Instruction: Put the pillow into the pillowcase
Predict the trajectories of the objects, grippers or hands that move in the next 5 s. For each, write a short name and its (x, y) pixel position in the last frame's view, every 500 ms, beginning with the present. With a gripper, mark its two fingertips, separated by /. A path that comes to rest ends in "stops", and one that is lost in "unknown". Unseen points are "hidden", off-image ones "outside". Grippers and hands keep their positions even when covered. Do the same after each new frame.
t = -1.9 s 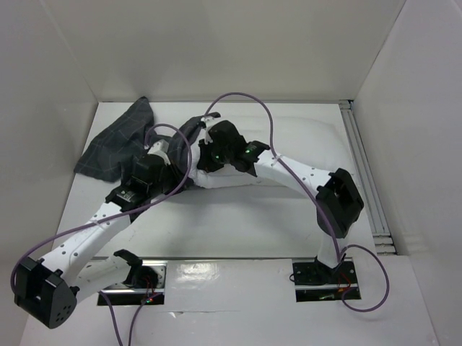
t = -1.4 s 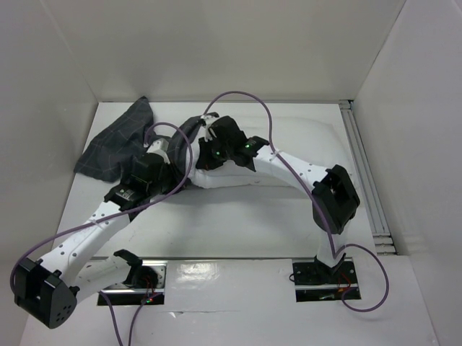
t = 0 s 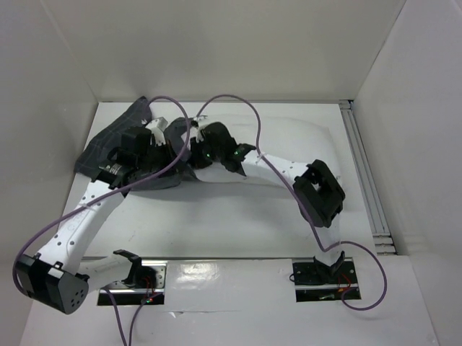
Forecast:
white pillow: (260, 151) (262, 156) (263, 160) (263, 160) (263, 159) (264, 159) (266, 160) (261, 157) (267, 151) (275, 154) (276, 160)
dark grey checked pillowcase: (134, 150) (142, 159) (147, 165) (150, 163) (152, 159) (150, 156) (148, 155) (152, 152) (166, 142) (175, 135) (174, 132)
robot's left gripper: (187, 167)/(187, 167) (184, 158)/(196, 156) (180, 157)/(198, 154) (190, 148)/(190, 148) (210, 108)/(210, 108) (218, 124)/(218, 124) (218, 124)/(218, 124) (230, 133)/(230, 133) (253, 106)/(253, 106) (264, 144)/(272, 144) (227, 111)/(247, 116)
robot's right gripper: (188, 162)/(188, 162) (192, 185)/(192, 185) (192, 184)/(192, 184) (192, 184)/(192, 184) (192, 184)/(192, 184) (191, 185)/(209, 173) (275, 133)/(301, 137) (296, 156)/(296, 156) (295, 120)/(295, 120) (287, 175)/(287, 175) (279, 154)/(303, 160)

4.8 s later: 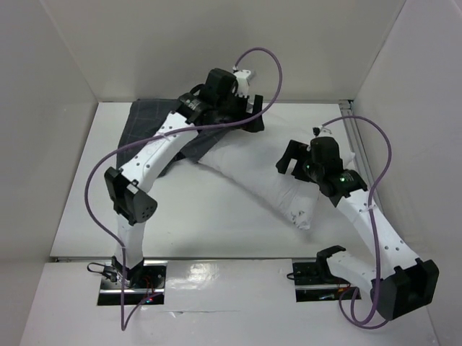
white pillow: (277, 162) (275, 157) (275, 156) (275, 156) (274, 156) (263, 149) (244, 140) (246, 142) (242, 183) (237, 180) (236, 180)
dark grey checked pillowcase: (175, 132) (172, 132) (170, 132) (171, 132) (172, 131) (176, 126) (183, 115) (184, 120) (170, 164) (163, 169) (164, 170)
robot's left gripper: (243, 122)/(264, 128) (209, 121)/(209, 121) (173, 179)/(194, 177) (177, 170)/(193, 165) (186, 155)/(186, 155) (214, 135)/(214, 135) (233, 133)/(233, 133) (236, 115)/(236, 115) (206, 198)/(219, 199) (211, 129)/(225, 131) (195, 128)/(214, 131)
robot's right gripper: (277, 164)/(300, 171) (274, 138)/(300, 141) (259, 149)/(284, 148) (262, 156)/(287, 154) (267, 172)/(292, 171) (267, 152)/(267, 152) (252, 168)/(252, 168) (263, 138)/(263, 138) (256, 195)/(256, 195) (253, 154)/(281, 152) (299, 153)/(320, 165)

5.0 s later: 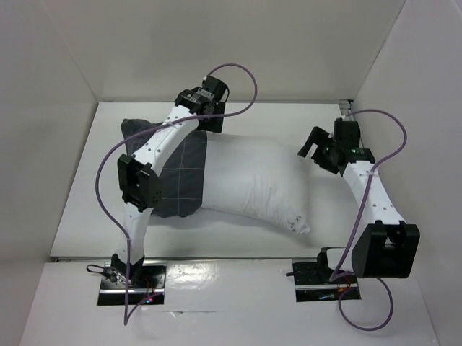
white pillow: (236, 180) (230, 182) (230, 181) (230, 181) (229, 180) (231, 178) (252, 160) (237, 179) (240, 150) (245, 155) (244, 151)
dark grey checked pillowcase: (164, 170) (160, 169) (159, 169) (159, 169) (160, 166) (170, 158) (197, 189) (178, 159) (197, 111) (189, 127) (184, 126)
robot's left gripper: (195, 128)/(214, 131) (196, 133)/(196, 133) (186, 123)/(207, 124) (193, 139)/(202, 140) (193, 134)/(193, 134) (225, 139)/(225, 139) (256, 142)/(256, 142) (248, 137)/(248, 137) (251, 122)/(251, 122) (250, 118)/(270, 122) (202, 133)/(213, 135)
robot's right gripper: (299, 153)/(320, 165) (284, 168)/(303, 178) (285, 166)/(306, 176) (287, 167)/(308, 176) (292, 167)/(313, 177) (273, 170)/(273, 170) (276, 111)/(277, 111) (286, 159)/(286, 160) (274, 171)/(275, 172) (298, 154)/(299, 155) (300, 136)/(316, 150)

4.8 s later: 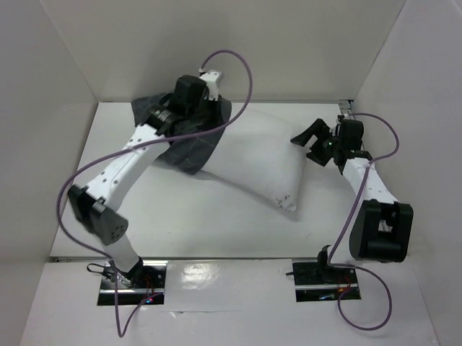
white pillow: (242, 151) (247, 150) (248, 150) (248, 148) (247, 146) (244, 141) (237, 136) (232, 136) (237, 157) (243, 157) (250, 132)
dark grey checked pillowcase: (184, 130) (184, 123) (184, 123) (184, 121) (184, 119) (184, 120) (183, 120) (166, 141) (157, 166) (166, 165) (170, 144)
robot's left gripper: (224, 124)/(225, 124) (186, 183)/(208, 185) (187, 172)/(206, 172) (186, 166)/(197, 165) (189, 159)/(189, 159) (199, 155)/(199, 155) (237, 147)/(237, 147) (228, 128)/(228, 128) (211, 125)/(211, 125) (224, 118)/(231, 118) (195, 81)/(215, 82)
robot's right gripper: (292, 140)/(306, 154) (296, 154)/(312, 167) (292, 159)/(308, 172) (291, 165)/(308, 177) (291, 166)/(308, 179) (276, 183)/(285, 190) (252, 172)/(252, 172) (269, 149)/(269, 149) (299, 166)/(299, 166) (293, 153)/(299, 155) (309, 105)/(328, 117)

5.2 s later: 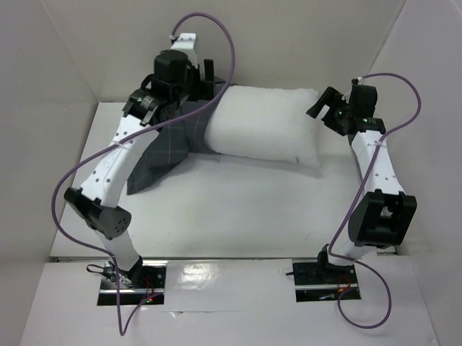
white pillow: (253, 123) (257, 118) (256, 118) (236, 130) (226, 139) (228, 144) (222, 149) (219, 151) (219, 151) (232, 159) (248, 171)
dark grey checked pillowcase: (171, 136) (177, 129) (177, 128) (174, 126) (171, 131) (169, 145) (157, 153) (151, 153) (153, 151) (162, 154) (171, 160)
robot's left gripper: (190, 85)/(215, 86) (195, 117)/(217, 121) (205, 120)/(205, 120) (229, 117)/(229, 117) (251, 123)/(251, 123) (242, 118)/(263, 122) (167, 101)/(190, 99) (121, 149)/(145, 137) (138, 174)/(150, 168) (110, 125)/(110, 125) (115, 118)/(138, 111)
robot's right gripper: (308, 112)/(327, 124) (303, 123)/(321, 135) (309, 117)/(327, 129) (273, 131)/(273, 131) (264, 142)/(264, 142) (267, 154)/(290, 158) (247, 148)/(272, 148) (225, 135)/(250, 131) (197, 157)/(210, 153) (239, 153)/(239, 153) (226, 171)/(248, 167)

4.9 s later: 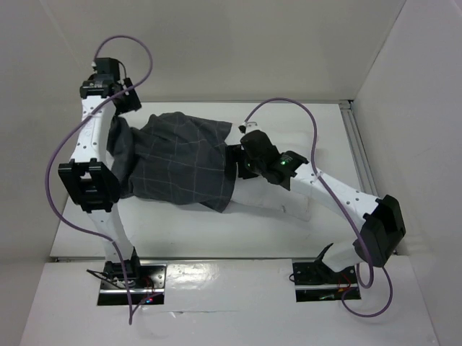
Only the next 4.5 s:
white pillow: (248, 171) (248, 171) (247, 171) (237, 168) (222, 159) (243, 150) (257, 150) (257, 152) (259, 152) (261, 153)
dark grey checked pillowcase: (171, 160) (173, 162) (173, 162) (164, 161) (180, 116) (215, 99) (217, 103) stops
robot's left gripper: (112, 116)/(134, 108) (185, 89)/(210, 90) (220, 129)/(230, 132) (219, 123)/(219, 123) (264, 130)/(264, 130) (265, 133)/(284, 139) (203, 157)/(225, 161) (204, 158)/(223, 160) (208, 157)/(218, 157) (216, 151)/(216, 151)
robot's right gripper: (226, 171)/(247, 168) (299, 117)/(321, 129) (297, 149)/(312, 164) (286, 158)/(286, 158) (257, 160)/(257, 160) (283, 160)/(283, 160) (293, 151)/(307, 164) (295, 157)/(312, 168) (294, 171)/(312, 181) (263, 190)/(279, 198)

